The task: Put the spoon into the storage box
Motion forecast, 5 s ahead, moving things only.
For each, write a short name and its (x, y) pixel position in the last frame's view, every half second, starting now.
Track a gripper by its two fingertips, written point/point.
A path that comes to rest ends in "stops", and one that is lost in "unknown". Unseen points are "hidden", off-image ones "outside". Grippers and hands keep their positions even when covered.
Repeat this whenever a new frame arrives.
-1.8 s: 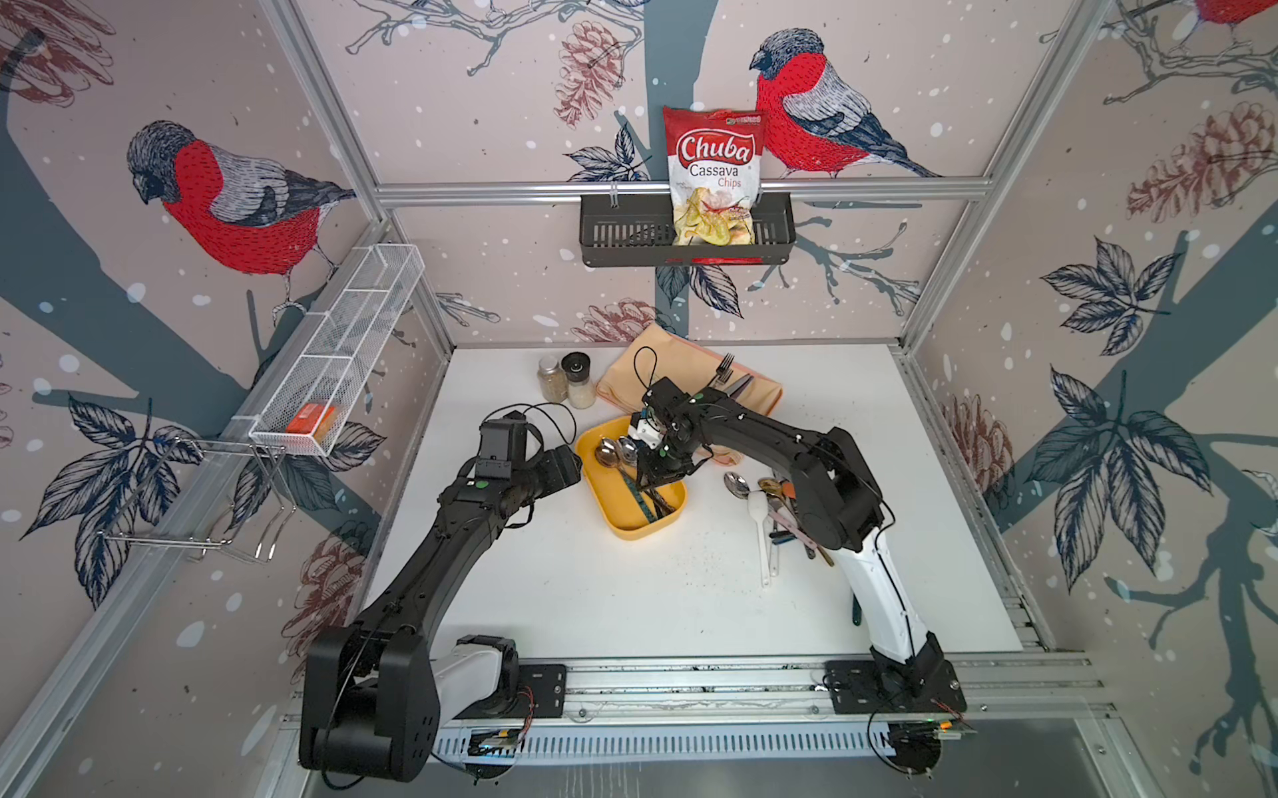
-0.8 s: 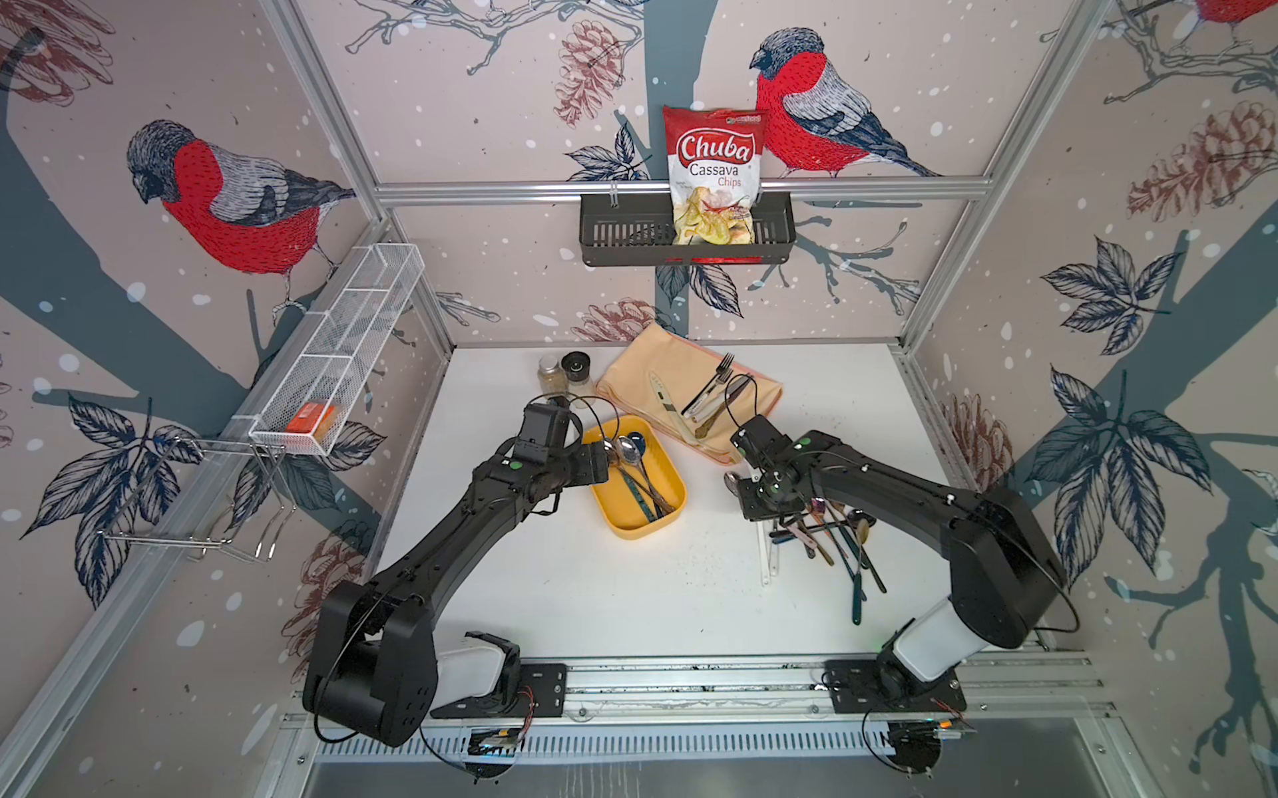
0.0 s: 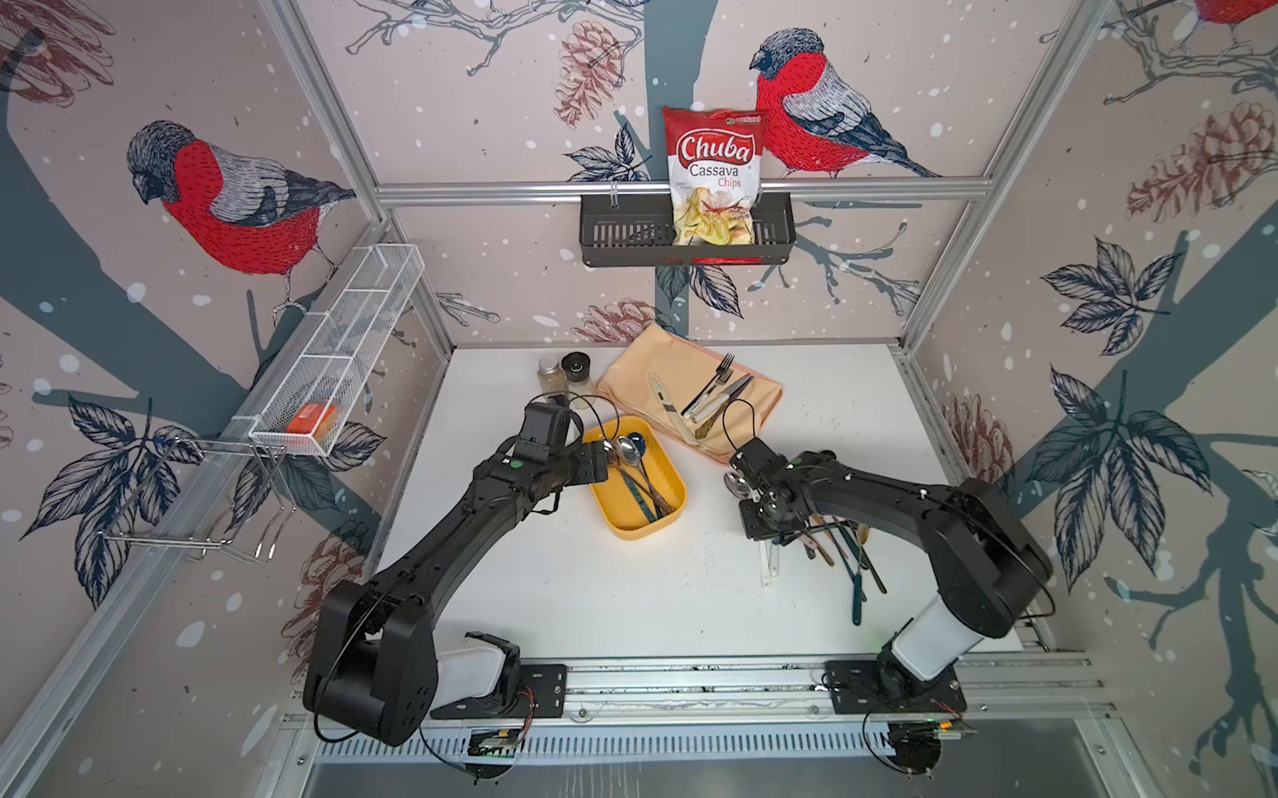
white spoon: (761, 535) (761, 535) (754, 535) (734, 508) (694, 470) (660, 463) stops
robot's left gripper: (568, 461)/(607, 456) (568, 462)/(607, 458) (567, 463)/(606, 458) (563, 463)/(603, 458) (539, 481)/(578, 468) (537, 486)/(576, 472) (537, 487)/(576, 473) (537, 488)/(576, 474) (537, 487)/(576, 473) (547, 479)/(585, 468) (557, 479)/(594, 469)
robot's right gripper: (754, 531)/(766, 529) (754, 535)/(760, 534) (746, 533)/(749, 532) (727, 499)/(729, 498) (690, 458)/(692, 457) (658, 452)/(660, 451) (653, 460)/(655, 459) (646, 470)/(654, 465) (639, 474)/(649, 467) (662, 459)/(676, 452) (748, 505)/(770, 496)

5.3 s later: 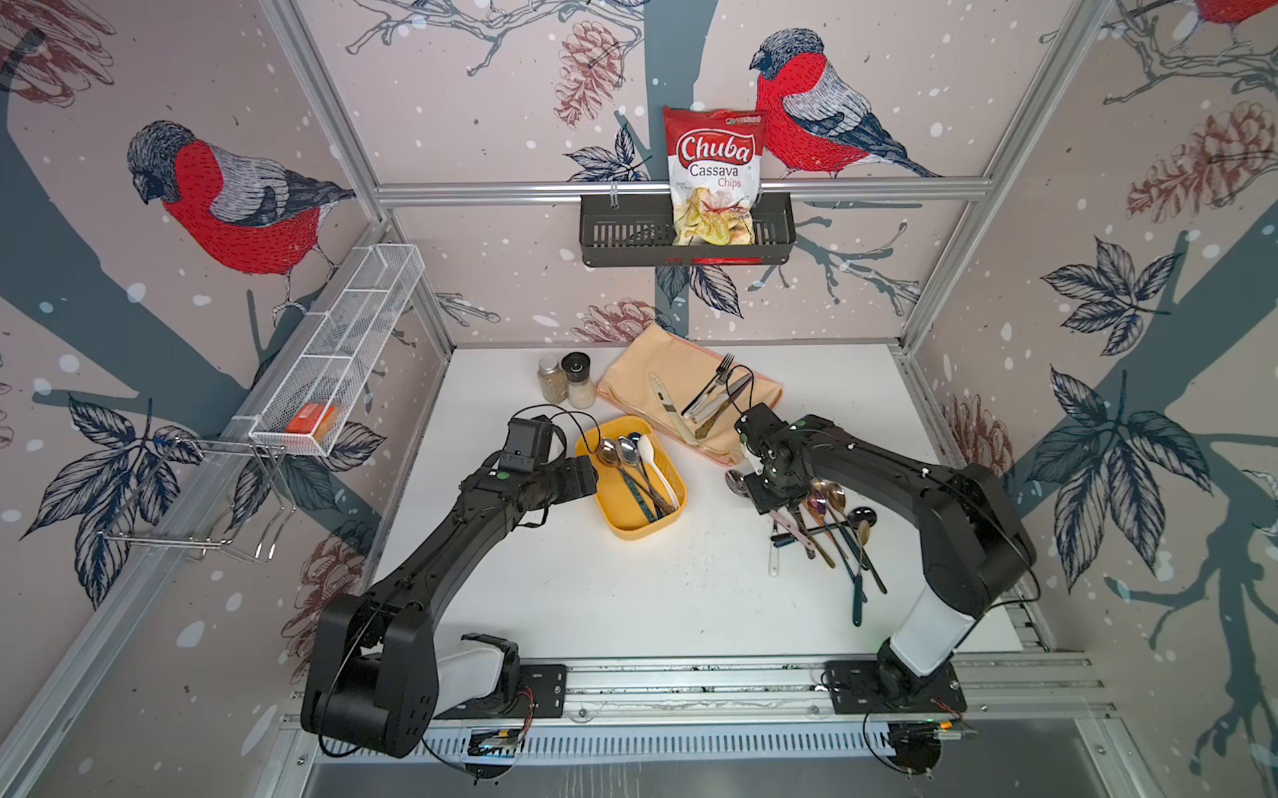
pink-handled spoon: (761, 507) (761, 507) (761, 507) (759, 508) (748, 499) (694, 470) (663, 469) (655, 481) stops
robot's right gripper: (758, 506)/(779, 497) (758, 509)/(773, 501) (760, 514)/(771, 509) (760, 515)/(765, 513) (742, 492)/(747, 490) (682, 455)/(687, 452) (646, 456)/(651, 453) (643, 471)/(648, 469) (642, 479)/(647, 476) (636, 478)/(646, 473) (667, 451)/(680, 446)

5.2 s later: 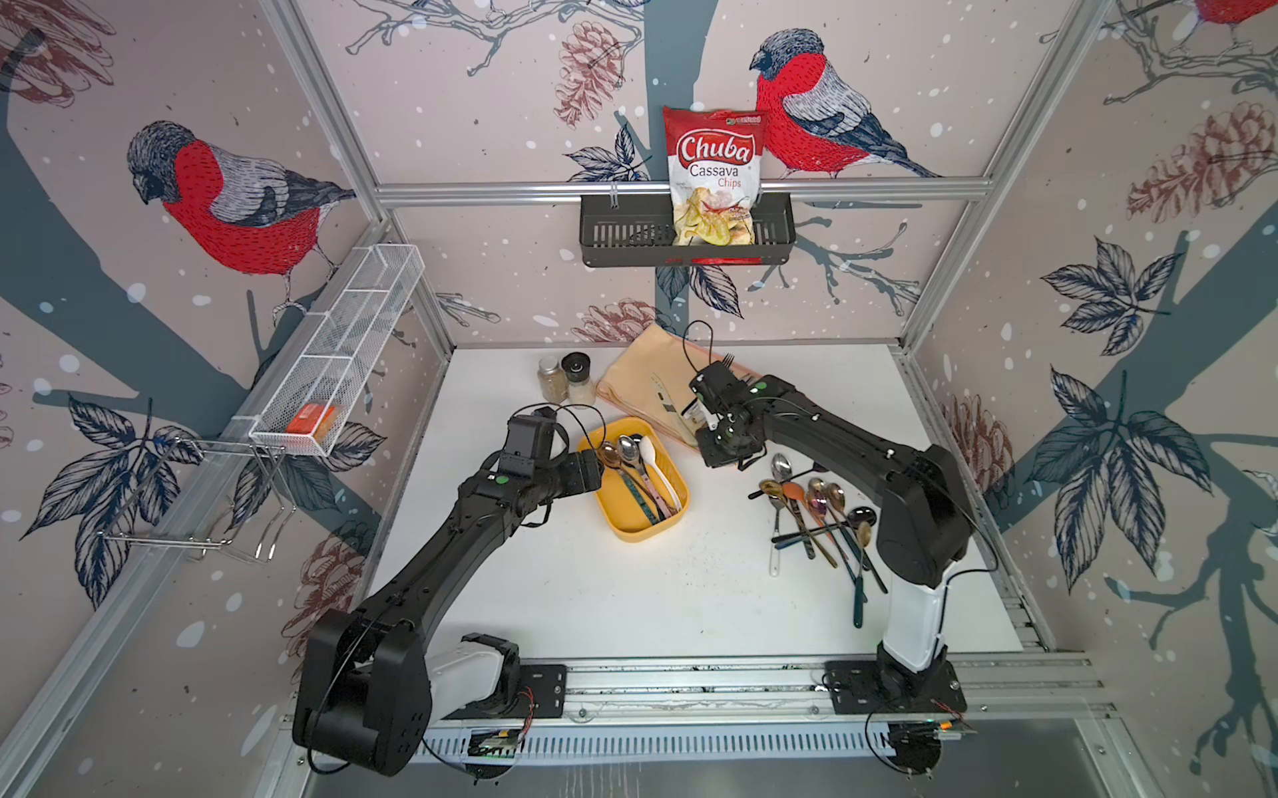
gold spoon: (789, 517) (789, 517) (789, 517) (789, 517) (791, 521) (793, 525) (793, 525) (792, 524) (788, 521) (785, 519) (729, 491)
robot's right gripper: (709, 458)/(723, 455) (770, 495)/(784, 494) (777, 500)/(789, 500) (778, 502)/(785, 502) (778, 501)/(781, 501) (774, 494)/(776, 494) (773, 495)/(784, 493) (771, 499)/(783, 496) (770, 498)/(776, 497) (771, 497)/(773, 497) (742, 461)/(744, 461)

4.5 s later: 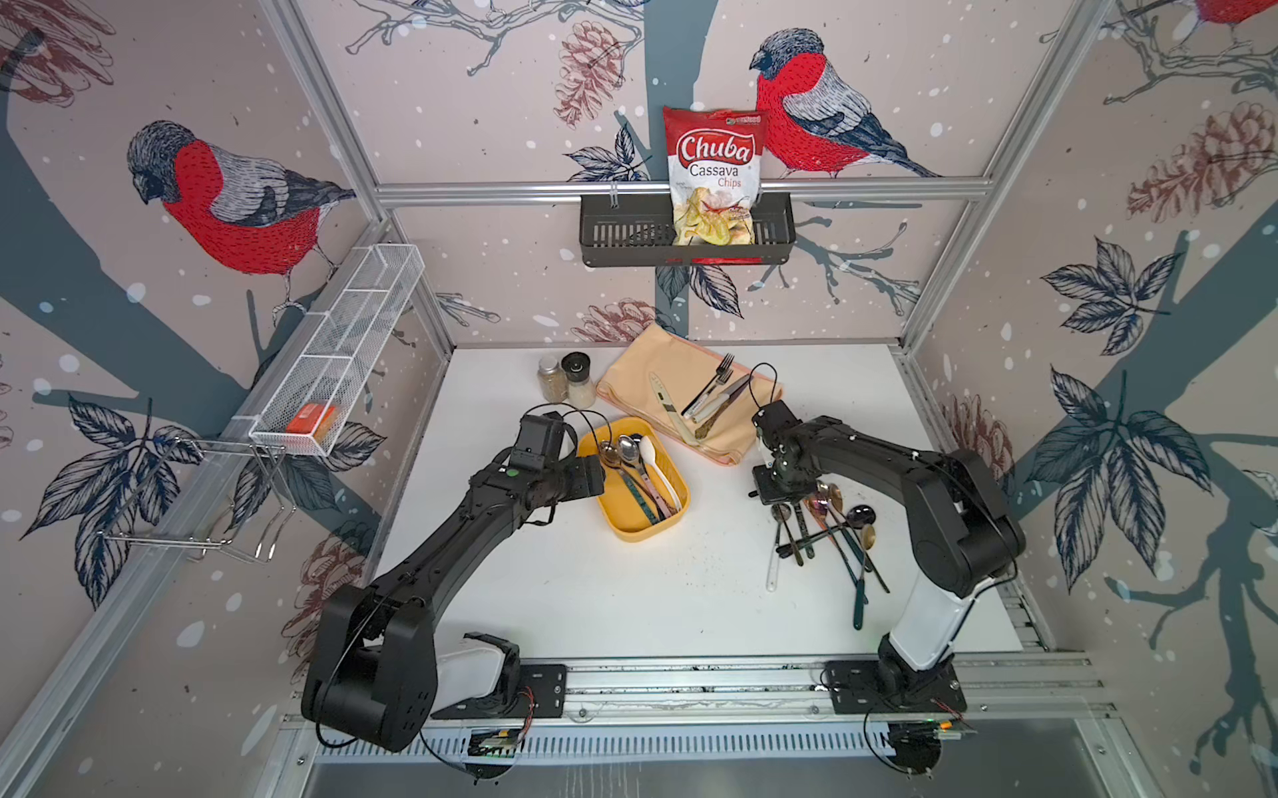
gold spoon: (785, 519) (729, 491) (672, 464) (655, 470) (651, 479) stops
robot's left gripper: (564, 481)/(604, 473) (550, 493)/(588, 480) (549, 510)/(584, 492) (550, 512)/(584, 493) (550, 508)/(585, 489) (548, 494)/(584, 478) (572, 477)/(610, 470) stops
robot's right gripper: (771, 497)/(773, 497) (742, 461)/(744, 461) (656, 432)/(658, 431) (639, 452)/(640, 451) (637, 465)/(640, 464) (634, 457)/(646, 452) (719, 446)/(734, 444) (776, 471)/(793, 473) (764, 478)/(783, 482) stops

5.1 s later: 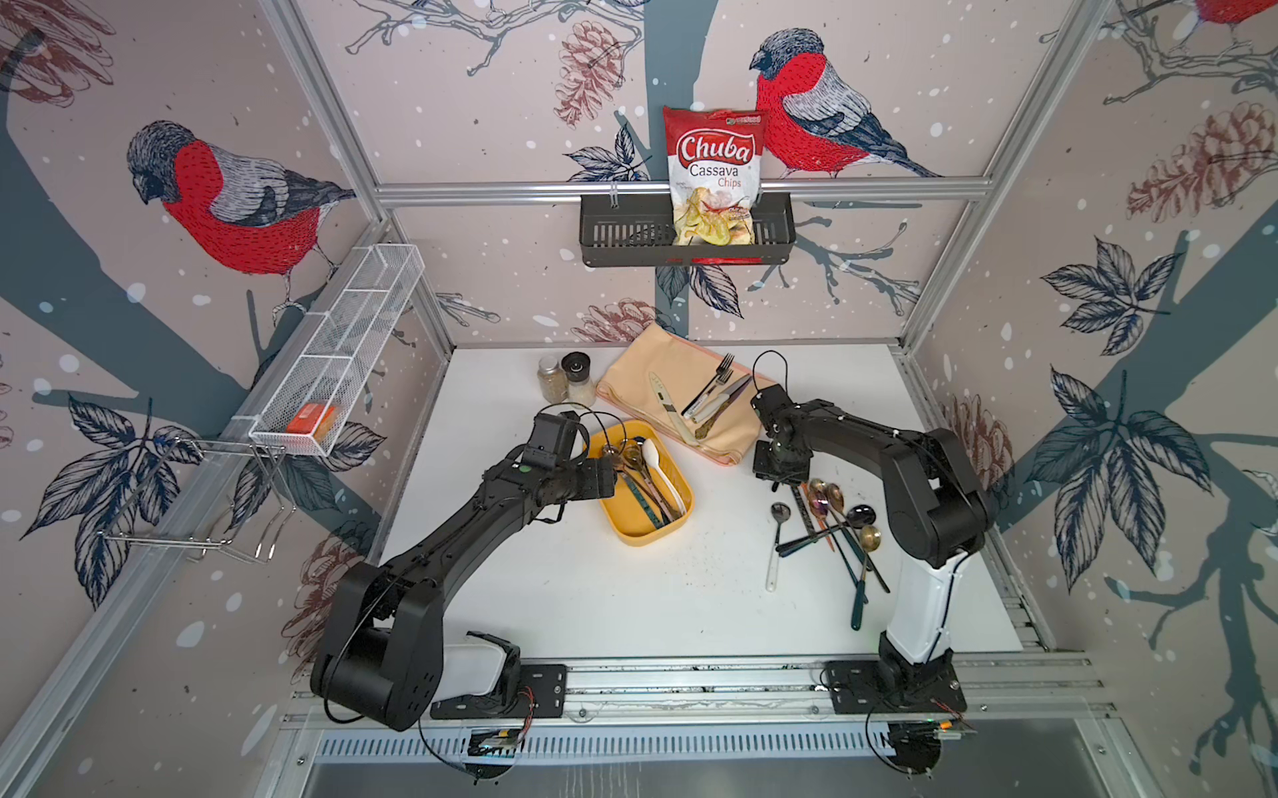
dark purple spoon: (789, 457) (789, 458) (784, 458) (778, 459) (780, 448) (741, 419) (699, 419) (676, 443) (653, 467) stops
robot's left gripper: (576, 479)/(616, 475) (576, 479)/(616, 476) (576, 479)/(615, 475) (576, 479)/(616, 475) (574, 474)/(614, 470) (550, 479)/(587, 465) (539, 495)/(574, 476) (542, 500)/(576, 480) (543, 503)/(577, 483) (544, 496)/(578, 477) (553, 476)/(588, 463)
robot's right gripper: (765, 481)/(783, 485) (766, 482)/(779, 484) (771, 485)/(774, 486) (772, 487)/(773, 487) (783, 478)/(784, 479) (752, 450)/(753, 450) (671, 470)/(673, 470) (662, 502)/(663, 501) (669, 503)/(670, 502) (666, 495)/(676, 492) (690, 457)/(704, 452)

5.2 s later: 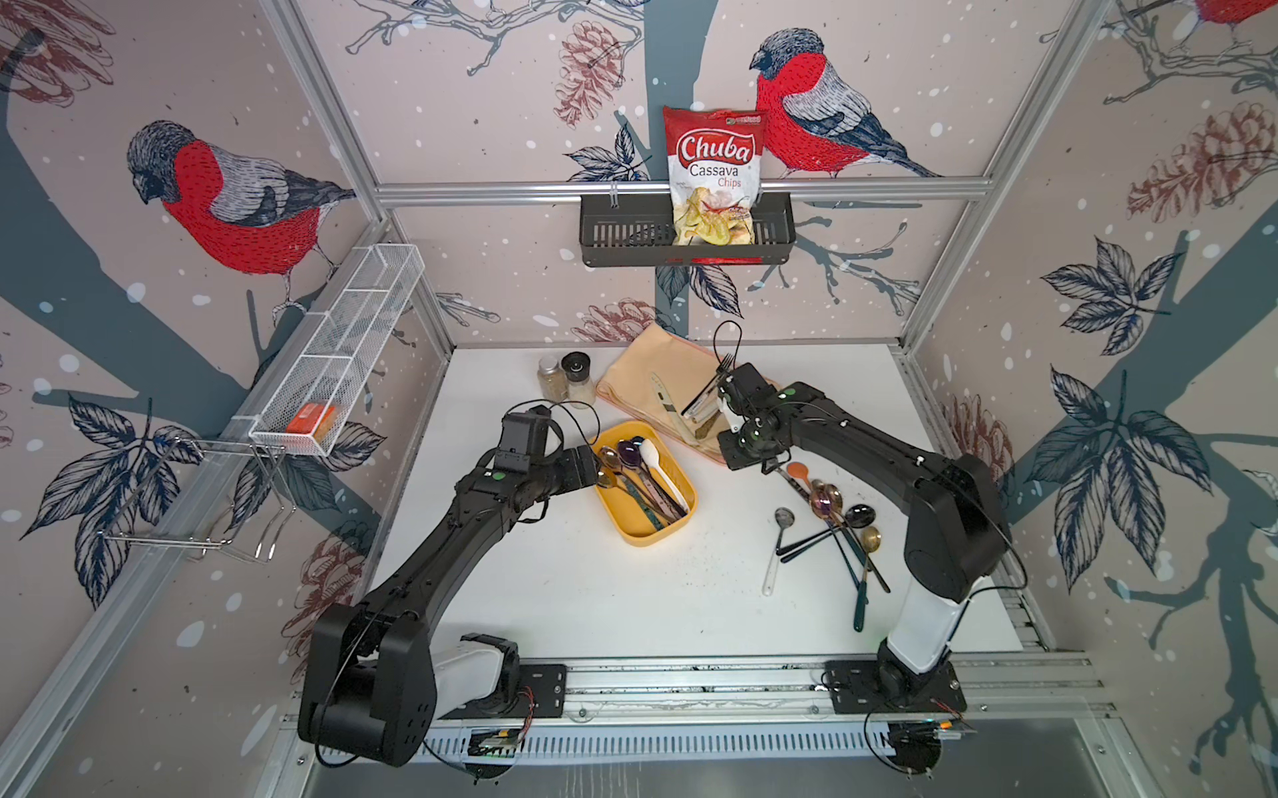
silver spoon with dark patterned handle: (791, 481) (791, 481) (791, 481) (787, 481) (783, 482) (779, 483) (731, 460) (668, 465) (654, 481) stops
robot's left gripper: (562, 472)/(599, 461) (565, 474)/(603, 465) (567, 477)/(605, 467) (567, 476)/(606, 467) (568, 472)/(606, 463) (563, 473)/(602, 463) (547, 498)/(583, 480) (546, 514)/(578, 492) (548, 514)/(580, 492) (547, 499)/(579, 479) (559, 474)/(596, 461)
robot's right gripper: (726, 460)/(743, 455) (772, 482)/(796, 477) (781, 483)/(802, 478) (778, 487)/(794, 484) (778, 486)/(784, 485) (772, 470)/(777, 469) (722, 433)/(727, 431) (647, 450)/(652, 448) (643, 477)/(648, 475) (643, 484)/(650, 481) (670, 453)/(685, 448)

